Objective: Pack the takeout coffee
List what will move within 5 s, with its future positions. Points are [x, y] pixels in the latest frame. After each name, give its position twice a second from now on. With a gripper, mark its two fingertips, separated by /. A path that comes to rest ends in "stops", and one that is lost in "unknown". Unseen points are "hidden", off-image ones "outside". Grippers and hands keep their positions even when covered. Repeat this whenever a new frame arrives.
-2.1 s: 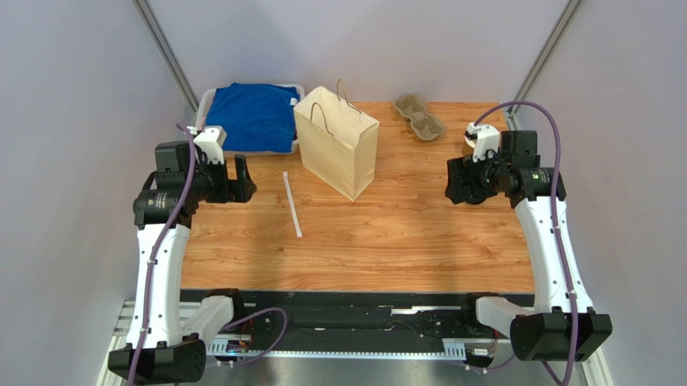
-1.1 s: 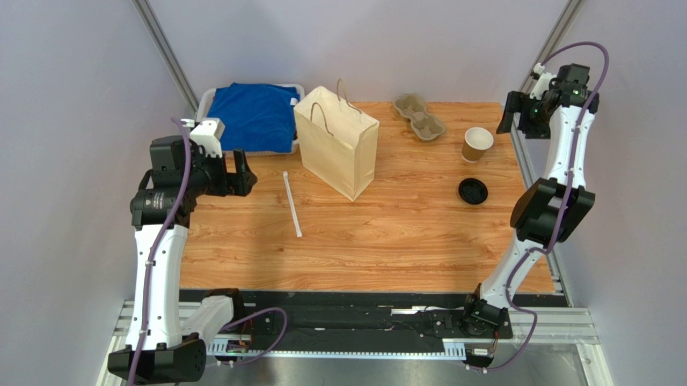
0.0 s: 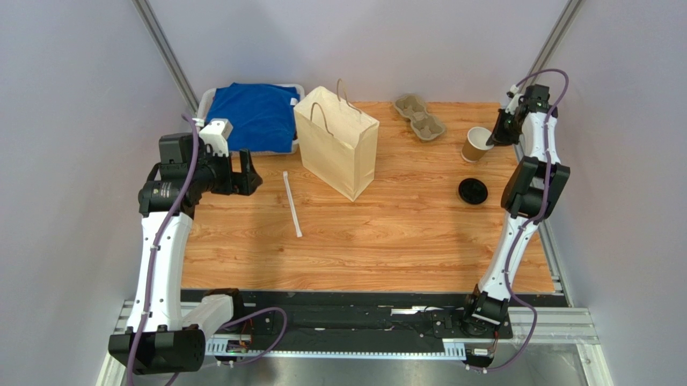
brown paper cup: [477, 145] [446, 175] [398, 218] [375, 235] [369, 236] stops
black cup lid: [472, 191] [472, 191] [472, 191] hidden hidden [472, 191] [472, 191] [477, 192] [454, 160] [414, 214] [407, 218]
robot's left gripper: [232, 177]/[261, 180] [231, 176]/[260, 181] [236, 179]/[264, 184] [239, 184]/[267, 188] [241, 183]/[268, 188] [246, 169]/[272, 180] [250, 170]/[274, 185] [249, 169]/[274, 186] [252, 157]/[276, 182] [318, 187]/[323, 223] [363, 195]/[367, 218]
robot's right gripper: [489, 144]/[490, 144] [471, 155]/[471, 155] [401, 224]/[401, 224] [373, 226]/[374, 225] [373, 214]/[387, 195] [466, 199]/[484, 190] [467, 204]/[481, 197] [466, 199]/[467, 198] [449, 160]/[449, 160] [407, 211]/[407, 211] [406, 217]/[406, 217]

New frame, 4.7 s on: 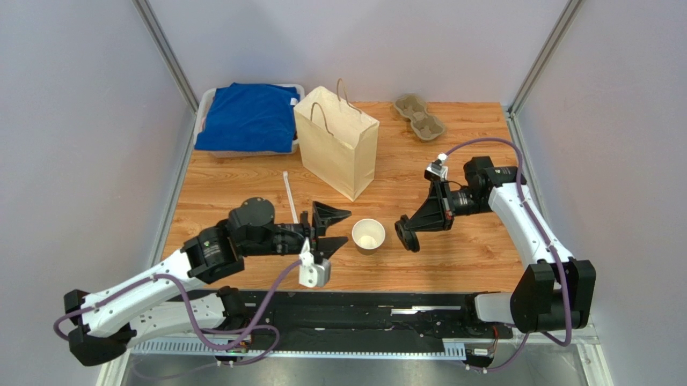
black cup lid: [407, 234] [407, 206] [396, 231] [386, 249] [377, 255] [374, 257] [376, 249] [375, 242] [371, 233] [369, 222] [368, 217]
robot's left gripper: [350, 213]/[348, 237] [365, 194]/[373, 217] [375, 197]/[380, 239] [383, 226]/[374, 268] [381, 241]/[376, 264] [372, 251]/[369, 262] [374, 246]/[373, 254] [376, 241]/[376, 249] [362, 218]/[365, 235] [341, 194]/[350, 211] [352, 199]/[359, 211]
robot's right gripper: [406, 227]/[406, 227] [407, 209]/[407, 209] [398, 235]/[398, 235] [387, 257]/[387, 257] [382, 257]/[382, 257] [384, 252]/[375, 238] [388, 260]/[385, 234] [383, 256]/[382, 248] [378, 246]/[378, 243] [370, 234]/[371, 233] [369, 229]/[370, 228]

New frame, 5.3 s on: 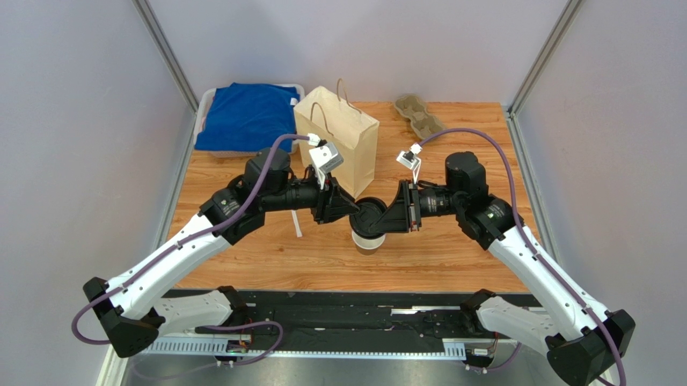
black cup lid: [368, 217] [371, 220] [371, 232] stops
robot's left gripper: [356, 201]/[360, 209] [360, 209]/[360, 209] [365, 221]/[365, 221] [365, 225]/[365, 225] [363, 220]/[363, 220] [364, 220]/[364, 220] [363, 218]/[363, 218] [363, 220]/[363, 220] [359, 212]/[366, 220] [344, 222]/[356, 242] [372, 226]/[373, 226]
robot's right gripper: [369, 230]/[370, 229] [369, 233]/[372, 228] [396, 210]/[405, 212] [398, 219]/[409, 223] [397, 222]/[407, 227] [397, 223]/[407, 227] [397, 223]/[406, 227] [397, 223]/[406, 227] [397, 224]/[406, 227] [390, 226]/[395, 227] [372, 223]/[374, 224]

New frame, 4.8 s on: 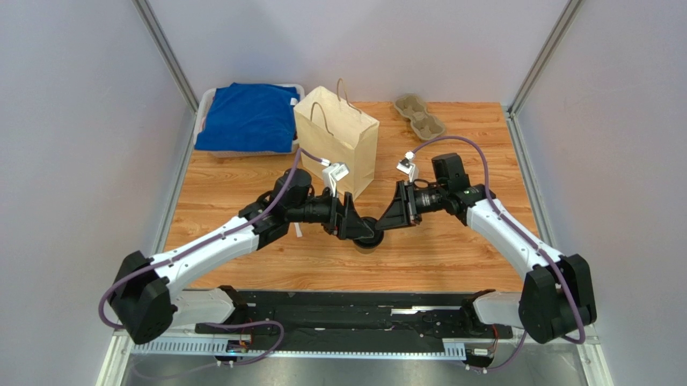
robot's left gripper: [361, 226]/[373, 233] [374, 228]/[374, 228] [368, 232]/[368, 232] [366, 231]/[366, 231] [365, 232]/[365, 232] [366, 231]/[366, 231] [357, 230]/[357, 230] [359, 231]/[359, 231] [365, 227]/[365, 227] stops
robot's right gripper: [375, 226]/[378, 227] [371, 225]/[372, 226] [370, 230]/[370, 231] [370, 231]/[370, 232] [370, 231]/[370, 231] [369, 232]/[369, 232] [369, 226]/[371, 226] [363, 240]/[365, 240] stops

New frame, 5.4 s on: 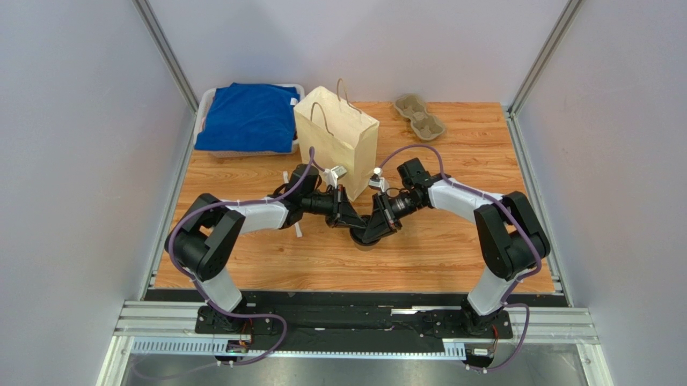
brown paper cup: [366, 233] [367, 217] [367, 217] [365, 219] [362, 224] [359, 231] stops
black cup lid: [366, 229] [367, 212] [367, 212] [365, 215] [362, 221] [359, 227] stops
robot's left gripper: [366, 226]/[366, 226] [362, 226]/[363, 225] [341, 220]/[346, 218] [332, 222]/[340, 219] [332, 226]/[339, 223] [343, 221]/[344, 220] [357, 221]/[357, 221] [358, 222]/[358, 222] [363, 220]/[364, 219] [320, 205]/[329, 206] [301, 204]/[312, 204]
robot's right gripper: [363, 240]/[365, 240] [373, 231]/[378, 230] [375, 202]/[387, 201] [366, 201]/[374, 200] [359, 216]/[365, 215] [378, 203]/[384, 204] [363, 224]/[365, 226] [363, 228]/[365, 230] [359, 218]/[364, 221] [362, 230]/[379, 214] [348, 238]/[364, 215]

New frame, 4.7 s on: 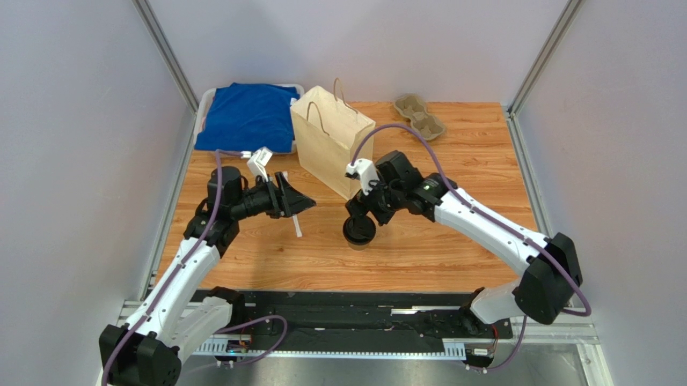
brown paper cup: [359, 231] [359, 231] [359, 231] [359, 230] [407, 212] [455, 197] [470, 192] stops
black cup lid: [359, 227] [359, 227] [359, 227] [359, 227] [407, 209] [457, 192] [473, 187] stops
robot's left gripper: [305, 202]/[316, 202] [301, 204]/[312, 204] [301, 205]/[312, 205] [301, 205]/[312, 204] [300, 204]/[311, 203] [298, 200]/[310, 199] [298, 200]/[310, 199] [298, 200]/[309, 199] [296, 192]/[308, 192] [290, 191]/[303, 191] [290, 191]/[302, 190]
robot's right gripper: [354, 232]/[371, 211] [348, 241]/[364, 217] [351, 241]/[365, 217] [353, 238]/[364, 218] [392, 219]/[407, 203] [455, 195]/[474, 186] [462, 189]/[486, 180] [463, 184]/[487, 175] [451, 107]/[475, 102] [434, 118]/[453, 115] [433, 124]/[447, 122]

